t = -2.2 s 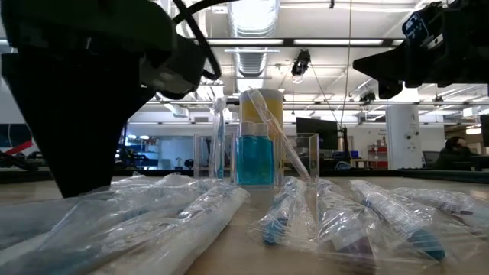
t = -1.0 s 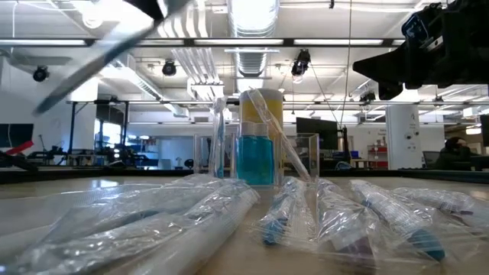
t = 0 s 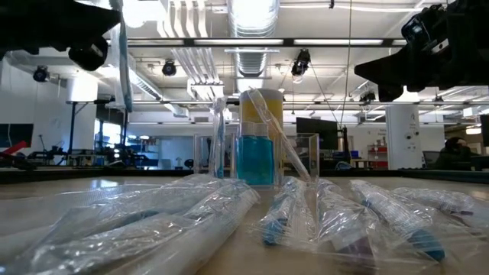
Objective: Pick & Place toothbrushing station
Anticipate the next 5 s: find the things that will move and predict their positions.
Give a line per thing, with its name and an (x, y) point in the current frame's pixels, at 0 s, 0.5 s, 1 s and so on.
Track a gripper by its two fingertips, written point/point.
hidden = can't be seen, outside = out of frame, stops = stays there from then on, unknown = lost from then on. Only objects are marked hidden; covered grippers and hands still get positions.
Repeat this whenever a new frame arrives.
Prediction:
wrapped blue toothbrush: (121, 47) (134, 34) (175, 66) (207, 79) (215, 96) (218, 115) (218, 127) (216, 130) (218, 135) stops
robot's left gripper: (118, 14)/(118, 14) (133, 16)/(133, 16) (170, 33)/(170, 33) (206, 47)/(206, 47) (218, 92)/(218, 92) (220, 108)/(220, 108) (218, 101)/(220, 98) (202, 92)/(203, 86) (154, 49)/(149, 43) (126, 42)/(126, 42) (124, 45)/(123, 45)
robot's right gripper: (353, 70)/(353, 70) (354, 52)/(353, 52) (343, 39)/(343, 39) (343, 42)/(343, 42) (343, 43)/(343, 43) (343, 43)/(343, 43) (343, 48)/(343, 48) (343, 48)/(343, 48) (345, 69)/(345, 69) (343, 68)/(343, 68) (352, 31)/(352, 31)

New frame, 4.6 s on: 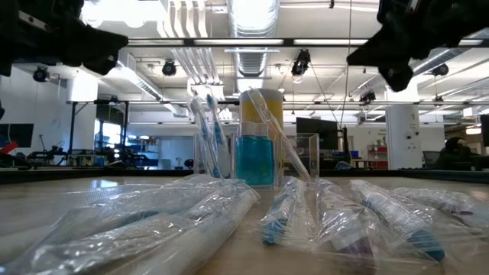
wrapped purple toothbrush: (447, 205) (447, 205) (447, 205) (447, 205) (447, 205) (447, 205) (447, 208) (401, 145) (332, 44) (264, 24) (269, 67)
robot's left gripper: (125, 39)/(124, 39) (123, 53)/(122, 52) (116, 64)/(115, 64) (112, 66)/(111, 65) (108, 66)/(107, 65) (107, 66)/(106, 65) (107, 67)/(106, 66) (107, 67)/(106, 66) (106, 70)/(105, 69) (104, 81)/(103, 80) (104, 81)/(103, 80)
robot's right gripper: (347, 62)/(347, 62) (347, 29)/(347, 29) (342, 63)/(342, 63) (272, 70)/(285, 82) (375, 115)/(402, 125) (410, 176)/(439, 178) (423, 224)/(444, 223) (432, 207)/(433, 207) (304, 29)/(305, 30) outside (262, 48)/(262, 48)

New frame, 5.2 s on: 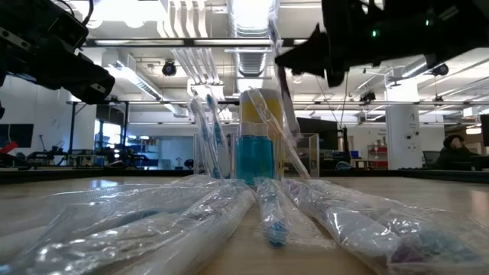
wrapped purple toothbrush: (283, 81) (287, 111) (288, 128) (283, 129) stops
wrapped blue toothbrush: (115, 208) (115, 208) (115, 208) (115, 208) (115, 208) (115, 208) (115, 208) (115, 208) (110, 207) (90, 199) (84, 194)
wrapped white and teal toothbrush: (122, 222) (122, 222) (122, 222) (122, 222) (122, 222) (122, 222) (122, 222) (122, 222) (118, 222) (98, 219) (96, 208)
robot's left gripper: (104, 81)/(103, 80) (110, 74)/(109, 73) (110, 73)/(109, 72) (121, 59)/(121, 58) (120, 65)/(119, 64) (124, 68)/(123, 67) (146, 5)/(146, 5) (155, 50)/(156, 44) (151, 156)/(164, 139) (97, 190)/(97, 201) (102, 148)/(100, 149)
robot's right gripper: (276, 63)/(276, 63) (284, 104)/(284, 104) (281, 114)/(282, 115) (280, 104)/(285, 111) (313, 60)/(313, 68) (365, 46)/(365, 47) (364, 53)/(363, 53) (364, 48)/(364, 48) (364, 51)/(364, 51) (365, 54)/(364, 55) (364, 55)/(364, 56)

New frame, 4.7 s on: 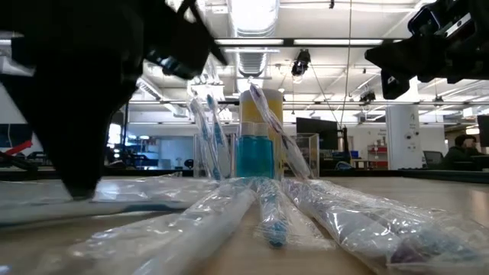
wrapped blue toothbrush: (84, 194) (84, 194) (85, 195) (90, 169) (97, 119) (119, 95) (143, 72) (166, 49) (195, 71) (220, 95) (217, 108)
robot's left gripper: (92, 173)/(87, 182) (111, 146)/(115, 147) (126, 179)/(136, 186) (123, 203)/(127, 209) (161, 117)/(161, 116) outside (125, 13)/(125, 13) (163, 18)/(163, 18) (207, 22)/(207, 22) (223, 64)/(223, 64) (224, 93)/(224, 93)
robot's right gripper: (364, 55)/(364, 55) (365, 56)/(364, 56) (365, 58)/(365, 58) (365, 58)/(365, 58) (365, 58)/(365, 59) (367, 57)/(367, 57) (368, 55)/(367, 55) (363, 51)/(362, 51) (364, 31)/(364, 31) stops

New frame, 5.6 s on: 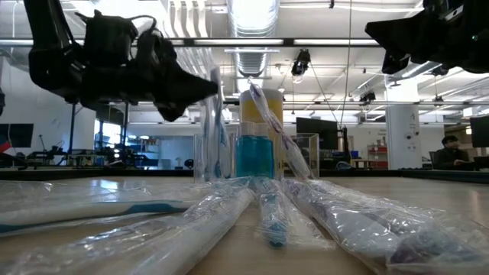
wrapped blue toothbrush: (213, 122) (211, 121) (205, 129) (206, 133) stops
wrapped blue toothbrush: (397, 216) (397, 216) (397, 216) (397, 216) (397, 216) (397, 216) (397, 216) (398, 216) (398, 216) (399, 216) (404, 205)
robot's left gripper: (217, 89)/(216, 86) (204, 76)/(203, 71) (187, 83)/(187, 78) (188, 107)/(187, 102) (162, 57)/(158, 53) (116, 27)/(116, 26) (123, 44)/(122, 43) (122, 44)/(121, 43) (119, 42)/(118, 41) (118, 48)/(117, 47) (117, 49)/(117, 48)
robot's right gripper: (365, 28)/(365, 28) (365, 27)/(365, 28) (365, 25)/(365, 25) (366, 23)/(366, 23) (366, 24)/(365, 25) (361, 37)/(361, 37) (348, 65)/(348, 65) (351, 112)/(352, 113) (308, 145)/(331, 162) (324, 198)/(347, 204) (368, 196)/(374, 196)

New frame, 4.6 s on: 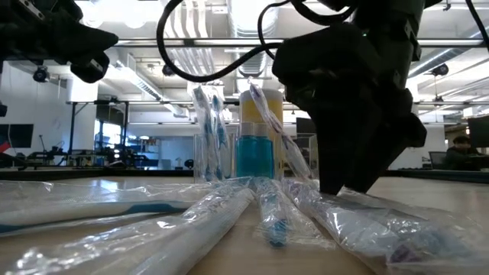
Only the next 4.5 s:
wrapped blue toothbrush: (399, 216) (405, 203) (411, 190) (376, 118) (353, 22) (365, 30) (377, 45) (384, 46) (381, 35) (316, 28)
robot's right gripper: (326, 198)/(348, 204) (368, 196)/(373, 196) (367, 190)/(367, 190) (320, 82)/(320, 82) outside outside (383, 14)/(383, 14) (390, 27)/(390, 27) (391, 7)/(391, 7) outside

